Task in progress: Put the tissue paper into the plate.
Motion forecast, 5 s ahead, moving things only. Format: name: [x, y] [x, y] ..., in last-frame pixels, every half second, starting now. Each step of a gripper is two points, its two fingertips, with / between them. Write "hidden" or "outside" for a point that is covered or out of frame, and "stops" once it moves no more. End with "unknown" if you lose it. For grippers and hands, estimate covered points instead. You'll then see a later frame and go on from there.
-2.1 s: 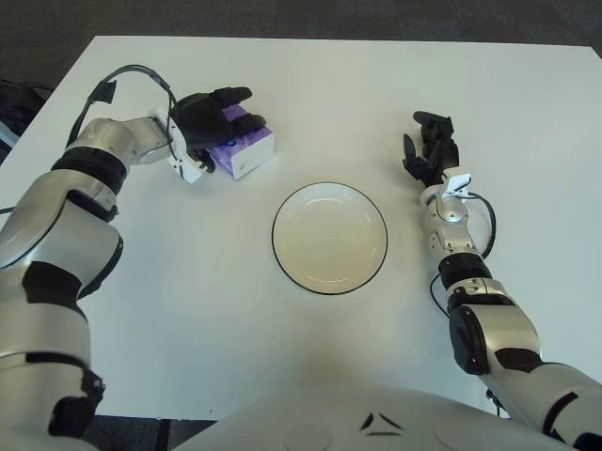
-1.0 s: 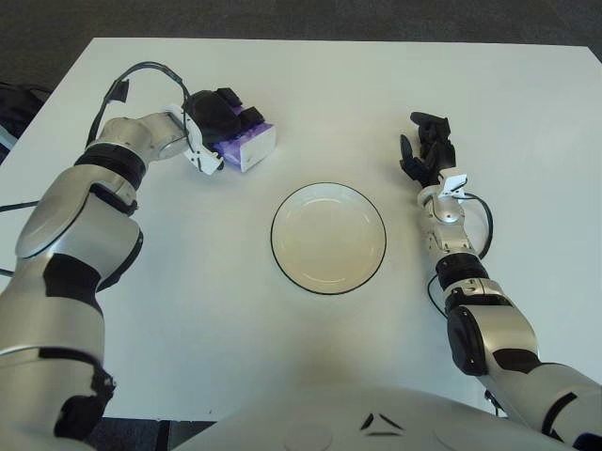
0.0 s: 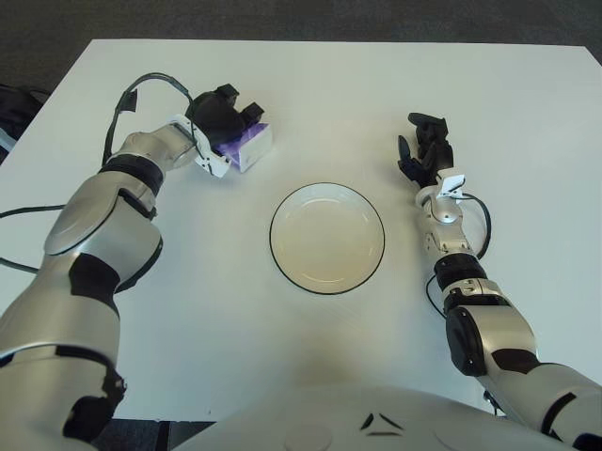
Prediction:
purple tissue pack: [235, 135] [234, 134] [233, 110] [244, 97] [264, 101] [287, 130] [310, 167] [316, 206] [321, 213] [316, 214] [314, 215]
left gripper: [222, 157]/[259, 122] [221, 157]/[258, 119] [222, 138]/[255, 91] [230, 127]/[268, 78] [243, 130]/[293, 84] [261, 155]/[321, 115] [276, 187]/[344, 156] [284, 223]/[350, 201] [287, 228]/[355, 210] [283, 229]/[349, 210] [281, 234]/[353, 205]

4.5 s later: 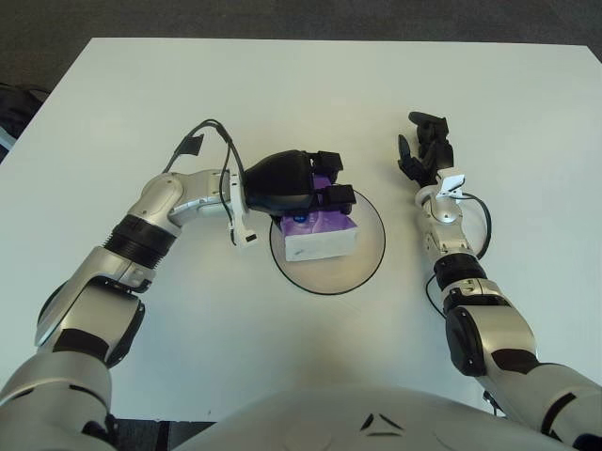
white plate with dark rim: [328, 239] [325, 235] [321, 231] [317, 226] stops
left gripper: [283, 229]/[349, 210] [281, 234]/[353, 205] [278, 239]/[356, 200] [276, 244]/[360, 195] [278, 246]/[364, 195] [278, 245]/[364, 192] [276, 216]/[356, 148] [269, 183]/[335, 106] [257, 161]/[308, 82] [244, 129]/[277, 55] [235, 100]/[243, 38]

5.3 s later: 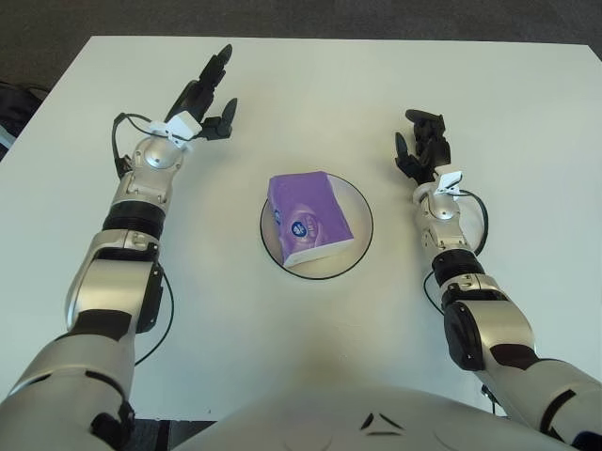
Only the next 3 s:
left gripper: [235, 99]/[230, 45] [246, 119]/[234, 70] [250, 151]/[237, 109] [250, 157]/[235, 112] [247, 157]/[231, 114] [243, 156]/[226, 114] [241, 156]/[225, 115]

